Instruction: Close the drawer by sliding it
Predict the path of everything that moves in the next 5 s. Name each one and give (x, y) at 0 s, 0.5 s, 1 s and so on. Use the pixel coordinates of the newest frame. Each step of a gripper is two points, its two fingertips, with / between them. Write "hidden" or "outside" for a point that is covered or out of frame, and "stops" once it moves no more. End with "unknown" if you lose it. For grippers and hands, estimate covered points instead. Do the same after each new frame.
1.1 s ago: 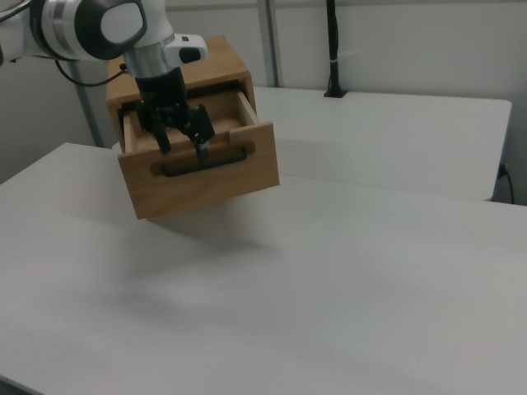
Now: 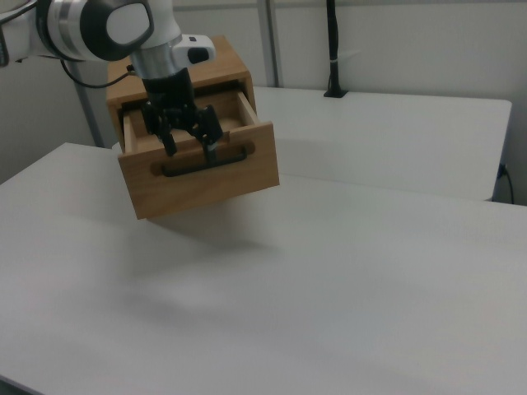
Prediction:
wooden drawer with black handle: (196, 155) (196, 153) (195, 151) (194, 147) (191, 138) (189, 132) (187, 127) (185, 122) stops
gripper: (211, 161)/(175, 154) (227, 168)/(189, 171) (220, 177)/(217, 177) (215, 177)/(214, 177) (213, 162)/(213, 162) (208, 147)/(208, 147) (205, 147)/(205, 147) (205, 139)/(205, 139) (204, 134)/(204, 134) (216, 137)/(215, 137) (210, 152)/(209, 151)

